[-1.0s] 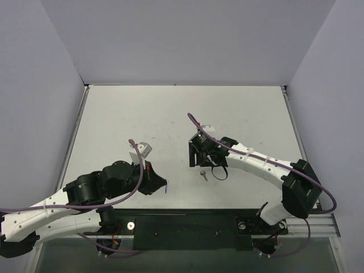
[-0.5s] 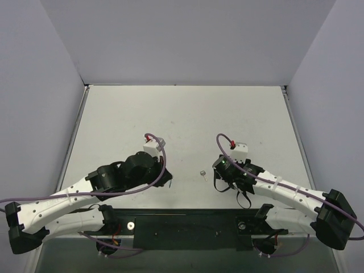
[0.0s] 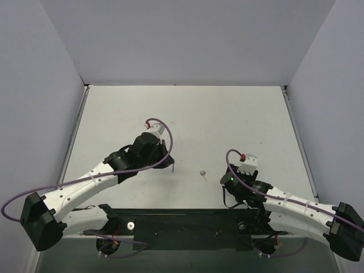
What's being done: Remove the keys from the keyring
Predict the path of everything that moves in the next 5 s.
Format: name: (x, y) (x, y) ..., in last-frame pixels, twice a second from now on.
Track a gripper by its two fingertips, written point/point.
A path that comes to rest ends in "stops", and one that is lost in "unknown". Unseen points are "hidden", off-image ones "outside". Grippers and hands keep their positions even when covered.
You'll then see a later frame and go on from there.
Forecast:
silver key: (204, 175) (204, 175) (204, 175) hidden hidden hidden hidden hidden hidden hidden (233, 178)
blue key tag with ring: (173, 167) (184, 169) (193, 176) (195, 178) (195, 178) hidden hidden hidden (194, 180) stops
robot's left gripper: (173, 160)/(173, 160) (188, 158)/(188, 158) (182, 149)/(193, 148) (159, 149)/(173, 151) (139, 160)/(155, 164) stops
robot's right gripper: (228, 176)/(242, 179) (226, 177)/(240, 180) (223, 177)/(238, 180) (220, 178)/(236, 179) (199, 174)/(213, 173) (192, 176)/(204, 174) (195, 174)/(201, 173) (206, 169)/(208, 169) (229, 174)/(231, 174) (210, 169)/(218, 170) (197, 174)/(205, 175)

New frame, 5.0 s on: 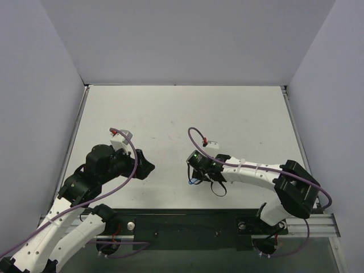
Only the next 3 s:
blue key tag with ring: (194, 180) (194, 179) (197, 179) (211, 182) (225, 184) (236, 186) (236, 186)
robot's right gripper: (197, 174)/(204, 176) (197, 174)/(201, 175) (206, 175)/(207, 176) (236, 174)/(237, 174) (239, 174)/(252, 180) (227, 160)/(243, 165) (233, 144)/(251, 149)

